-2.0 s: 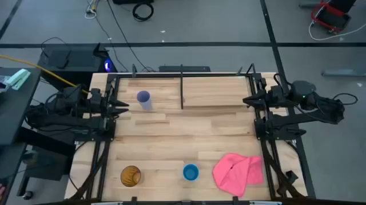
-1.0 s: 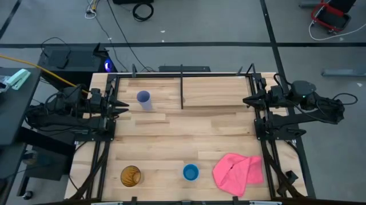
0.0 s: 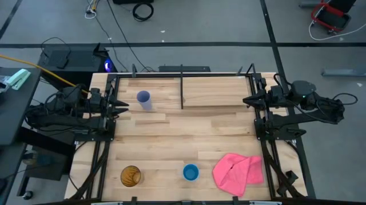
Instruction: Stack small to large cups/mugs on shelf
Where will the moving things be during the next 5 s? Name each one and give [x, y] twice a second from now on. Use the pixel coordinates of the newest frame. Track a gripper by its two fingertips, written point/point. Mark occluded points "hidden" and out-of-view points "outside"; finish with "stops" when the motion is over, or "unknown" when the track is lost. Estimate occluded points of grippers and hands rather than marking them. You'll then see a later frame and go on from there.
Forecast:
robot's left gripper: [130, 104]/[129, 108] [125, 98]/[124, 102] [130, 99]/[129, 102] [137, 106]/[137, 109] [132, 99]/[134, 104] [130, 93]/[132, 98] [126, 83]/[129, 86] [133, 79]/[136, 81] [134, 86]/[137, 88] [135, 89]/[139, 91] [136, 90]/[140, 92]
robot's right gripper: [242, 102]/[242, 100] [242, 101]/[242, 99] [244, 91]/[243, 90] [227, 97]/[226, 95] [218, 92]/[218, 90] [210, 79]/[212, 78] [207, 76]/[209, 74] [207, 80]/[209, 78] [212, 90]/[215, 88] [213, 93]/[216, 91] [213, 93]/[216, 91]

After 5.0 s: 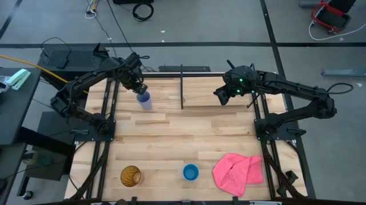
lavender plastic cup: [145, 100] [145, 100] [147, 101] [159, 105] [171, 121] [178, 137] [184, 136] [183, 133] stops
robot's left gripper: [136, 90]/[140, 92] [138, 93]/[142, 95] [141, 95]/[141, 95] [155, 96]/[155, 96] [165, 115]/[165, 115] [178, 129]/[178, 129] [180, 126]/[180, 126] [179, 124]/[179, 124] [180, 123]/[181, 126] [173, 119]/[175, 124] [160, 142]/[162, 146]
robot's right gripper: [213, 93]/[216, 91] [214, 94]/[217, 92] [215, 95]/[217, 92] [217, 98]/[220, 95] [226, 109]/[228, 106] [227, 121]/[230, 117] [227, 126]/[230, 123] [224, 128]/[227, 124] [224, 127]/[227, 123] [225, 129]/[227, 126] [222, 137]/[224, 133]

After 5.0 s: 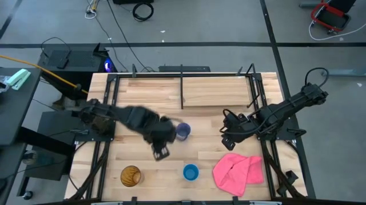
amber tumbler: [132, 176] [132, 176] [132, 176] [132, 176] [132, 176] [132, 176] [132, 176] [132, 176] [134, 176] [138, 174] [145, 166]
robot's left gripper: [160, 142]/[162, 146] [139, 161]/[142, 165] [123, 163]/[126, 165] [122, 167]/[126, 169] [123, 167]/[127, 169] [122, 169]/[126, 170] [122, 169]/[126, 171] [122, 172]/[126, 174] [125, 172]/[128, 174] [131, 173]/[132, 173] [136, 166]/[136, 166]

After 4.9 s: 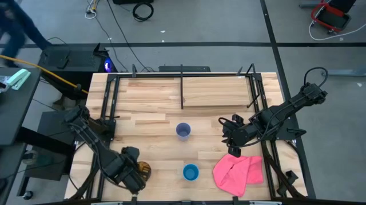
amber tumbler: [141, 172] [158, 141] [175, 110] [183, 106] [189, 109] [191, 116] stops
robot's left gripper: [134, 169]/[134, 169] [145, 145]/[145, 145] [165, 107]/[165, 107] [176, 95]/[176, 95] [186, 102]/[186, 103] [189, 111]/[190, 111] [188, 111]/[188, 111] [189, 112]/[190, 113] [189, 110]/[191, 113] [186, 108]/[189, 112] [176, 107]/[179, 111]
robot's right gripper: [223, 142]/[224, 137] [231, 142]/[232, 137] [230, 134]/[231, 130] [225, 122]/[228, 119] [216, 115]/[219, 112] [216, 117]/[219, 115] [216, 118]/[219, 116] [216, 118]/[219, 116] [215, 118]/[218, 116] [212, 116]/[215, 114] [203, 109]/[206, 107]

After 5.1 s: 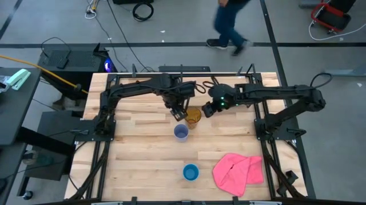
amber tumbler: [193, 118] [192, 117] [193, 117] [196, 118] [198, 110] [216, 90] [233, 77] [238, 80] stops
robot's right gripper: [202, 110]/[205, 109] [198, 112]/[201, 110] [198, 115]/[201, 112] [199, 112]/[200, 111] [202, 106]/[202, 106] [224, 80]/[224, 80] [239, 70]/[240, 70] [244, 74]/[245, 74] stops

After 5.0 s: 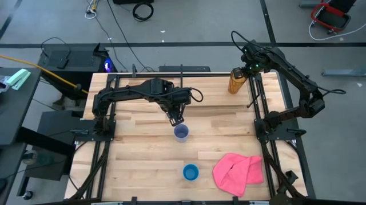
lavender plastic cup: [181, 133] [181, 133] [181, 133] [181, 133] [181, 133] [181, 133] [182, 133] [187, 134] [198, 132] [197, 128] [196, 124]
robot's left gripper: [173, 108]/[175, 112] [174, 108]/[175, 112] [174, 108]/[176, 112] [170, 107]/[172, 111] [172, 114]/[175, 118] [174, 123]/[177, 126] [174, 125]/[177, 129] [182, 127]/[184, 128] [192, 124]/[193, 125] [191, 118]/[191, 118] [191, 117]/[193, 118]
robot's right gripper: [244, 76]/[244, 76] [244, 78]/[244, 78] [243, 76]/[246, 76] [245, 76]/[249, 76] [250, 92]/[252, 92] [251, 103]/[253, 101] [248, 104]/[250, 102] [248, 104]/[250, 102] [248, 104]/[250, 102] [248, 104]/[249, 101] [246, 103]/[247, 101]

